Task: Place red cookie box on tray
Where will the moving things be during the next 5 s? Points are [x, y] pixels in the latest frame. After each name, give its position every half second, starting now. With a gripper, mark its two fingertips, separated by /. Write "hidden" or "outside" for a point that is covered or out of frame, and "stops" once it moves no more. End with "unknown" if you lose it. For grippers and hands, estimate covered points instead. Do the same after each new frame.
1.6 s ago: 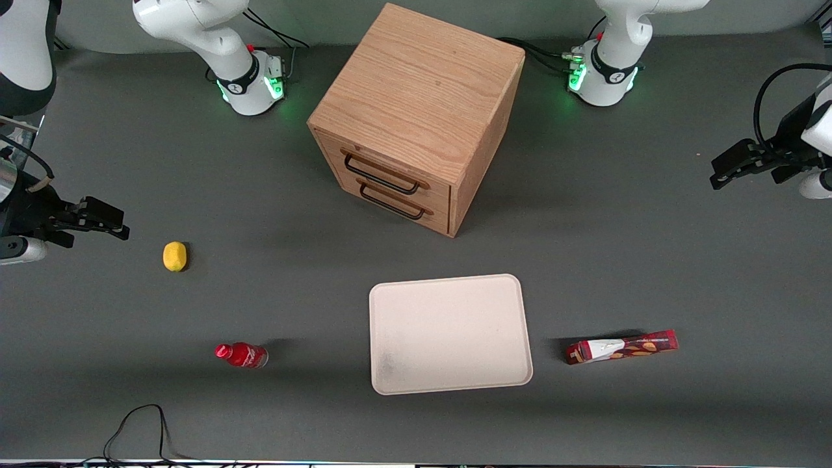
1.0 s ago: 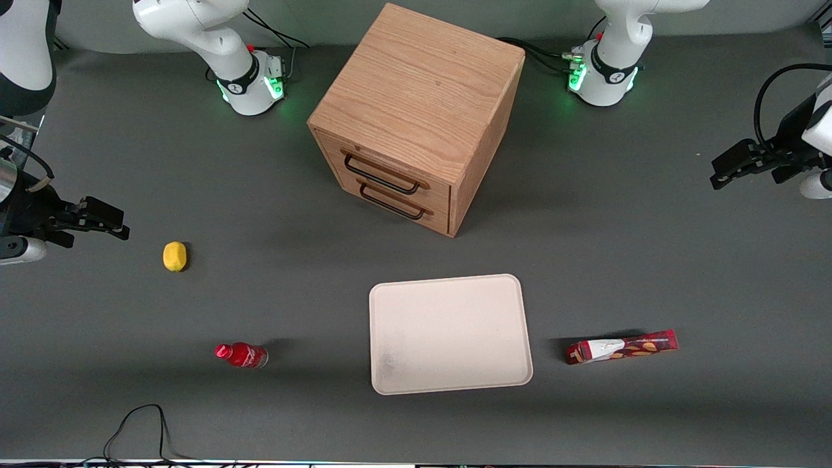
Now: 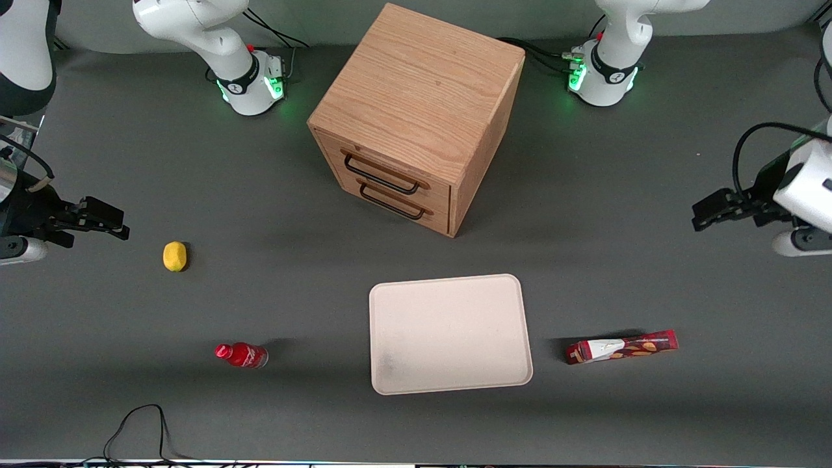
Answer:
gripper: [695, 227]/[752, 223] [684, 282]/[740, 278] [682, 304]/[728, 281] [696, 318]/[703, 266] [710, 320]/[695, 265] [669, 344]/[654, 296] [644, 360]/[629, 317] [629, 372]/[617, 332] [624, 372]/[612, 333] [621, 363]/[614, 341] [619, 354]/[618, 352]

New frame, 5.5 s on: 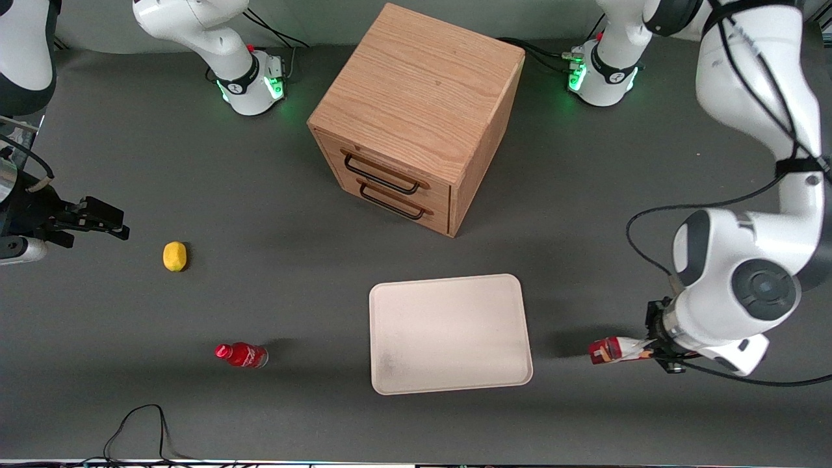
red cookie box: [651, 344] [698, 303] [699, 286] [679, 276] [657, 267] [599, 271] [541, 275] [521, 311] [513, 328] stops
gripper: [647, 346]/[646, 344] [691, 304]/[690, 302] [687, 286]/[687, 284] [666, 266]/[668, 265] [655, 256]/[657, 256] [574, 256]/[576, 256] [537, 266]/[539, 266] [517, 308]/[519, 308] [511, 323]/[513, 323] [509, 326]/[511, 326] [496, 327]/[525, 326]

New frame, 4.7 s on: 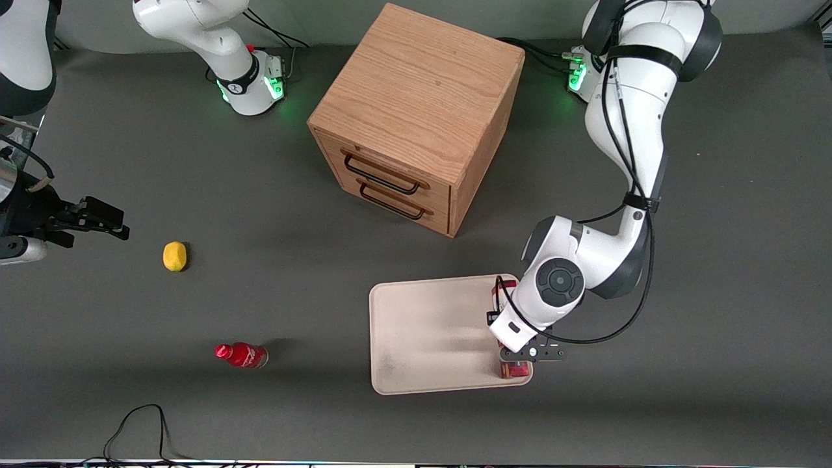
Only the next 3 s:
gripper: [503, 326]/[517, 326] [495, 325]/[534, 321] [521, 282]/[569, 277] [569, 247]/[624, 241] [656, 233]/[713, 227] [721, 203]/[778, 196] [716, 196]/[773, 191]

